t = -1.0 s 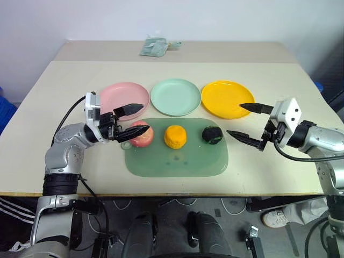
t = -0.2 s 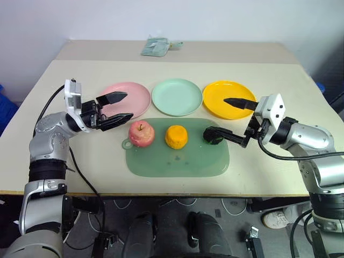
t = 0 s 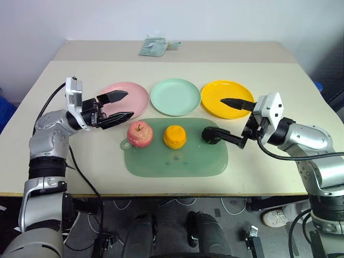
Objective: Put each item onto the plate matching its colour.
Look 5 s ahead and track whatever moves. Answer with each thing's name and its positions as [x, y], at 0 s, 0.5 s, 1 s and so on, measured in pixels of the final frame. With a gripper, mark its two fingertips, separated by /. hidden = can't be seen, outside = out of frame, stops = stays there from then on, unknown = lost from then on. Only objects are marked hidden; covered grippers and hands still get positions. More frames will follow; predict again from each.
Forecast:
red apple: [141, 134] [141, 130] [141, 126] [138, 109] [123, 87] [114, 92] [105, 93] [105, 103] [112, 109] [109, 108] [105, 108]
yellow round cake: [176, 137] [176, 137] [176, 137] [176, 137] [176, 137] [176, 137] [173, 137] [173, 137] [170, 137] [198, 113] [232, 92]
left gripper: [128, 93]/[134, 113] [135, 98]/[141, 117] [141, 104]/[147, 121] [140, 94]/[149, 108] [119, 73]/[136, 80] [121, 64]/[141, 75] [145, 89]/[148, 109] [133, 110]/[133, 130] [133, 112]/[134, 134] [135, 104]/[138, 125] [138, 96]/[141, 117]
right gripper: [220, 101]/[207, 127] [216, 104]/[204, 132] [211, 108]/[201, 137] [208, 104]/[197, 132] [200, 82]/[181, 103] [203, 85]/[185, 108] [191, 97]/[176, 121] [178, 116]/[165, 138] [174, 125]/[163, 141] [200, 98]/[184, 112] [228, 73]/[209, 84]

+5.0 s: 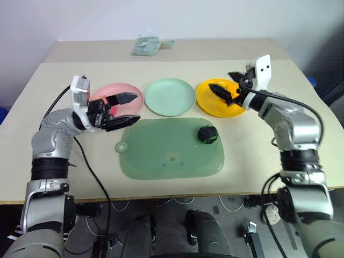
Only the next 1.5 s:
dark green ball: [209, 134] [209, 134] [210, 133] [171, 87]
left gripper: [138, 96]/[141, 117] [142, 113]/[142, 135] [140, 111]/[141, 132] [122, 88]/[137, 102]
right gripper: [228, 73]/[209, 84] [211, 116]/[198, 134] [207, 125]/[201, 137] [168, 79]/[163, 91]

